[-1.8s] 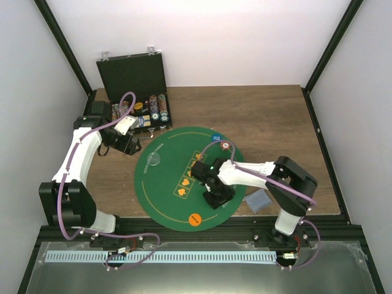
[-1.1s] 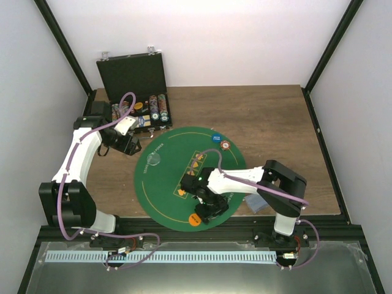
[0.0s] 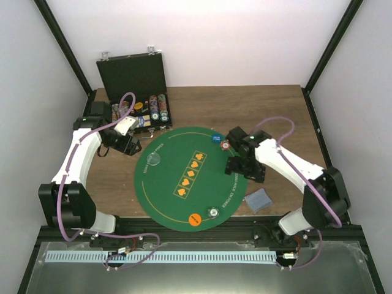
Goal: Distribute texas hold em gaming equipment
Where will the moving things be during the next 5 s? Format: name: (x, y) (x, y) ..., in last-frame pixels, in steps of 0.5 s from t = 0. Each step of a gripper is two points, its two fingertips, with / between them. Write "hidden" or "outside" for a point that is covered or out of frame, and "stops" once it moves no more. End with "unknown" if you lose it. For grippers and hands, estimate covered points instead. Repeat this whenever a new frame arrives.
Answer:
deck of blue-backed cards: (258, 200) (258, 200) (258, 200) (257, 200) (257, 200) (256, 198) (256, 196) (244, 184) (211, 183) (187, 191) (179, 192)
robot's left gripper: (126, 143)/(141, 149) (127, 143)/(141, 149) (127, 143)/(142, 149) (128, 144)/(142, 150) (128, 144)/(142, 150) (128, 144)/(142, 150) (128, 144)/(142, 150) (127, 144)/(142, 149) (124, 143)/(138, 148) (117, 143)/(132, 148) (119, 144)/(133, 148)
robot's right gripper: (231, 174)/(255, 180) (245, 186)/(267, 198) (248, 193)/(268, 209) (248, 194)/(266, 211) (246, 196)/(262, 211) (249, 198)/(261, 209) (249, 196)/(259, 203) (244, 176)/(255, 181) (204, 180)/(214, 176) (175, 202)/(180, 194) (168, 205)/(173, 190)

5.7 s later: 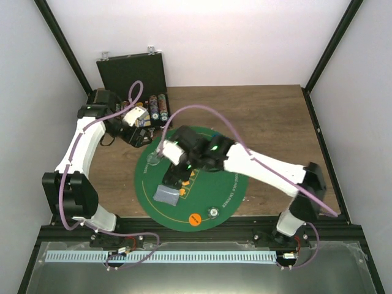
deck of blue-backed cards: (167, 195) (167, 195) (167, 195) (167, 195) (167, 194) (167, 174) (165, 157) (165, 153) stops
robot's left gripper: (138, 133)/(151, 142) (164, 170)/(164, 189) (167, 182)/(162, 205) (169, 185)/(163, 206) (168, 189)/(165, 201) (164, 168)/(165, 179) (159, 155)/(163, 165) (159, 152)/(164, 161) (161, 152)/(165, 160) (159, 150)/(166, 166) (161, 154)/(166, 163)
robot's right gripper: (163, 182)/(174, 161) (189, 151)/(207, 144) (191, 153)/(209, 149) (192, 156)/(210, 152) (191, 156)/(210, 152) (193, 147)/(209, 146) (176, 146)/(186, 145) (170, 147)/(175, 148) (167, 149)/(170, 150) (168, 151)/(169, 151) (169, 151)/(170, 152)

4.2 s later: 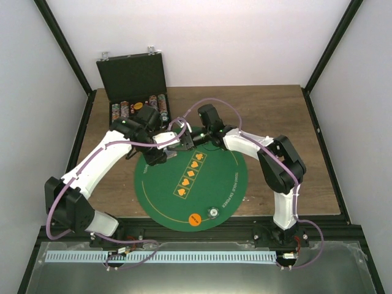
deck of blue-backed cards: (166, 152) (167, 154) (167, 153) (167, 153) (167, 153) (166, 154) (165, 154) (163, 153) (159, 150) (155, 148) (155, 148)
blue-backed playing card: hidden hidden hidden hidden hidden (170, 151) (173, 148) (181, 142) (194, 133) (203, 134) (204, 134)
robot's left gripper: (160, 151)/(165, 161) (161, 152)/(166, 164) (161, 154)/(165, 163) (162, 153)/(166, 162) (162, 153)/(165, 162) (161, 155)/(164, 164) (159, 157)/(162, 165) (157, 155)/(161, 163) (154, 153)/(158, 161) (149, 152)/(153, 159) (148, 152)/(153, 159)
robot's right gripper: (168, 149)/(169, 150) (169, 151)/(169, 151) (168, 152)/(171, 152) (171, 149)/(174, 150) (173, 150)/(175, 150) (174, 151)/(176, 151) (176, 151)/(176, 151) (184, 143)/(184, 143) (205, 129)/(205, 129) (211, 133)/(211, 133) (211, 134)/(211, 134)

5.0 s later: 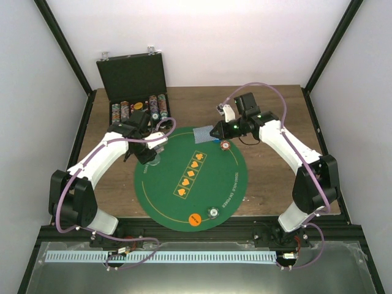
blue-backed playing card: (204, 134) (205, 132) (210, 134) (216, 138) (220, 142) (227, 160) (230, 168) (225, 168) (189, 194) (178, 214) (176, 218)
robot's right gripper: (211, 134)/(211, 134) (213, 132)/(213, 132) (217, 133)/(217, 133) (224, 137)/(224, 137) (227, 140)/(227, 140) (233, 159)/(233, 159) (237, 166)/(237, 166) (234, 165)/(234, 165) (190, 186)/(190, 186) (182, 212)/(182, 212) (179, 211)/(179, 210)

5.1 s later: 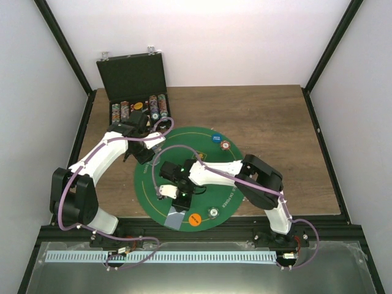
deck of blue-backed cards: (153, 148) (153, 148) (153, 148) (162, 150) (165, 149) (167, 149) stops
robot's left gripper: (146, 153)/(151, 159) (146, 153)/(151, 159) (146, 153)/(151, 160) (155, 154)/(159, 161) (159, 154)/(163, 161) (162, 153)/(165, 160) stops
robot's right gripper: (178, 211)/(179, 211) (177, 215)/(179, 207) (180, 185)/(190, 166) (186, 140)/(196, 138) (176, 140)/(181, 140) (170, 140)/(173, 141) (165, 145)/(168, 145) (170, 143)/(173, 142) (172, 143)/(175, 141) (170, 141)/(173, 139) (170, 140)/(172, 139)

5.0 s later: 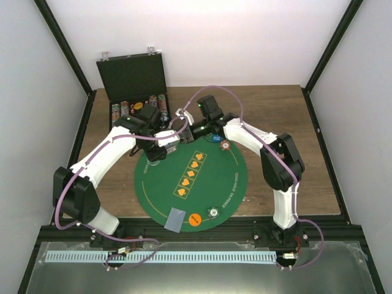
blue-backed playing card: hidden hidden (170, 142) (174, 141) (188, 134) (197, 136) (201, 136) stops
robot's right gripper: (170, 141)/(172, 140) (172, 139)/(173, 138) (176, 140)/(176, 140) (181, 135)/(181, 135) (196, 124)/(196, 124) (201, 128)/(201, 127) (201, 128)/(201, 128) (201, 128)/(202, 123) (191, 102)/(206, 85) (179, 132)/(183, 131) (170, 141)/(172, 143)

